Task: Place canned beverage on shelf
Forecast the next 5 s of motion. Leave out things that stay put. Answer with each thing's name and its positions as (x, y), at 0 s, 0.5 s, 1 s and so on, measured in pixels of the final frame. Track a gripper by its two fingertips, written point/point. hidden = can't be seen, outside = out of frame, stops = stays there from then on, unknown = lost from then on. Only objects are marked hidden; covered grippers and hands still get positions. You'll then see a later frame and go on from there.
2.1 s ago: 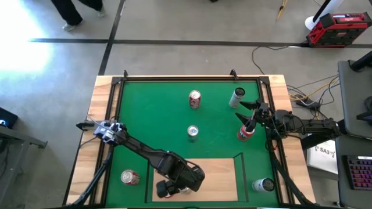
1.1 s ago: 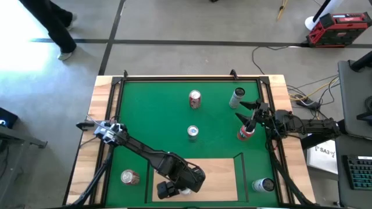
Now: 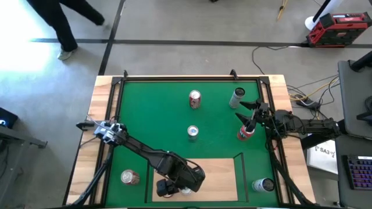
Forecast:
robot's left gripper: (180, 191)/(192, 186) (181, 191)/(192, 189) (181, 192)/(192, 189) (180, 193)/(191, 191) (180, 194)/(191, 191) (179, 194)/(193, 190) (177, 185)/(192, 182) (173, 160)/(188, 158) (155, 134)/(169, 134) (126, 150)/(139, 144) (120, 161)/(134, 154)

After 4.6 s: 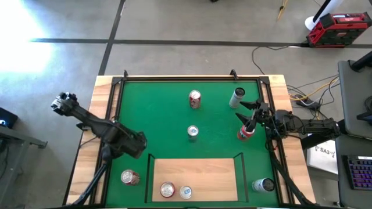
robot's left gripper: (124, 154)/(137, 148) (121, 162)/(134, 154) (125, 166)/(138, 158) (121, 179)/(133, 168) (118, 189)/(131, 178) (120, 187)/(133, 177) (119, 179)/(131, 169) (124, 181)/(136, 172) (126, 186)/(138, 176) (126, 188)/(138, 178) (129, 189)/(140, 180)

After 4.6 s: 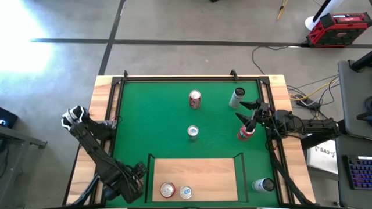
robot's left gripper: (126, 188)/(138, 179) (129, 188)/(140, 179) (130, 187)/(139, 180) (129, 170)/(138, 163) (131, 161)/(139, 155) (138, 145)/(146, 140) (152, 133)/(158, 131) (151, 135)/(157, 133) (144, 132)/(157, 126) (138, 132)/(151, 123) (141, 132)/(153, 124)

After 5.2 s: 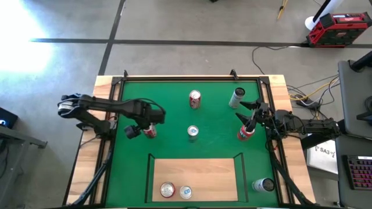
red and white soda can: (149, 130) (149, 130) (155, 132) (166, 131) (173, 131) (174, 131) (176, 131) (177, 130) (177, 130) (177, 132) (178, 141)
robot's left gripper: (142, 133)/(154, 125) (144, 132)/(153, 126) (150, 129)/(161, 131) (163, 125)/(171, 131) (169, 123)/(176, 131) (171, 123)/(178, 131) (170, 125)/(179, 132) (169, 127)/(183, 132) (171, 128)/(183, 129) (170, 129)/(181, 130) (171, 134)/(182, 135)

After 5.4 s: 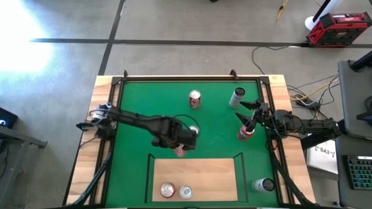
red and white soda can: (180, 149) (186, 159) (192, 167) (191, 171) (190, 170) (189, 169) (190, 167) (192, 167) (195, 168) stops
robot's left gripper: (173, 145)/(185, 147) (182, 158)/(194, 160) (187, 164)/(200, 167) (184, 168)/(197, 170) (183, 169)/(198, 171) (183, 173)/(198, 169) (185, 169)/(199, 165) (192, 172)/(206, 167) (209, 181)/(224, 176) (211, 179)/(225, 182) (209, 178)/(223, 181)

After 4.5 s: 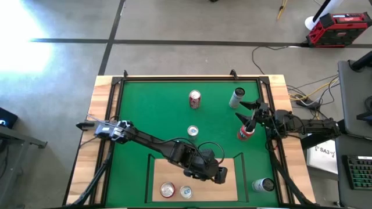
red and white soda can: (198, 168) (198, 168) (198, 169) (198, 168) (198, 168) (199, 167) (199, 167) (199, 167) (199, 168) (200, 172) (200, 178)
robot's left gripper: (211, 179)/(225, 182) (209, 178)/(223, 181) (210, 171)/(222, 179) (212, 174)/(225, 180) (206, 177)/(220, 180) (197, 182)/(210, 173) (196, 173)/(207, 161) (197, 175)/(207, 162) (197, 174)/(205, 164) (197, 181)/(205, 170) (198, 184)/(206, 174)

